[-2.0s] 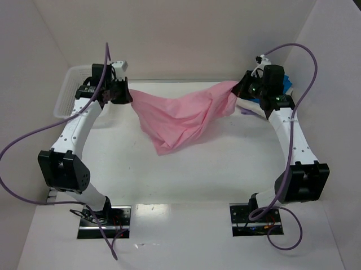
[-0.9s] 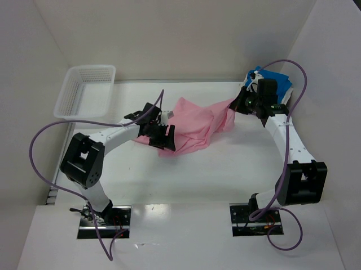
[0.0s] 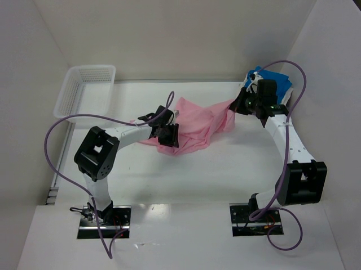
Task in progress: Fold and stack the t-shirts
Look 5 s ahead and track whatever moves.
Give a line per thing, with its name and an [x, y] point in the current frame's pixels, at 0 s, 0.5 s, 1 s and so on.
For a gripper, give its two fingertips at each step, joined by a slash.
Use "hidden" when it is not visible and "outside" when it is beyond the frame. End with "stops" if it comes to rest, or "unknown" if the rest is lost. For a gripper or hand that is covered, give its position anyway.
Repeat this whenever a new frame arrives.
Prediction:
pink t-shirt: [184, 127] [185, 125] [183, 86] [177, 77] [182, 94] [195, 113] [209, 129] stops
left gripper: [178, 147]/[172, 147] [171, 135]/[168, 135] [118, 73]/[116, 75] [105, 60]/[104, 61] [111, 78]/[109, 79] [126, 108]/[123, 109] [143, 138]/[138, 138] [179, 146]/[171, 143] [190, 143]/[180, 141] [191, 146]/[184, 145] [189, 148]/[186, 147]
right gripper: [228, 107]/[230, 109] [230, 105]/[232, 106] [244, 51]/[245, 54] [245, 47]/[247, 50] [245, 64]/[246, 67] [242, 82]/[244, 84] [240, 97]/[241, 99] [237, 100]/[239, 102] stops

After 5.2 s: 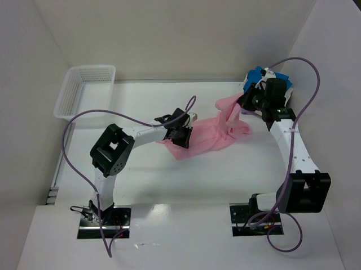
pink t-shirt: [208, 130] [201, 117] [184, 87] [177, 88] [174, 111] [174, 127] stops
left gripper: [188, 148]/[186, 147] [163, 118]/[161, 118] [116, 63]/[114, 65] [108, 67]/[105, 68] [110, 94]/[108, 96] [114, 114]/[112, 116] [116, 114]/[114, 115] [117, 113]/[115, 115] [117, 113]/[115, 115] [118, 114]/[116, 115] [117, 111]/[115, 113]
right gripper: [236, 101]/[238, 103] [239, 89]/[241, 91] [246, 62]/[248, 64] [243, 72]/[245, 75] [226, 99]/[228, 101] [207, 111]/[210, 113] [199, 114]/[204, 117] [196, 120]/[203, 124] [195, 111]/[199, 115] [196, 111]/[198, 113] [197, 104]/[198, 107]

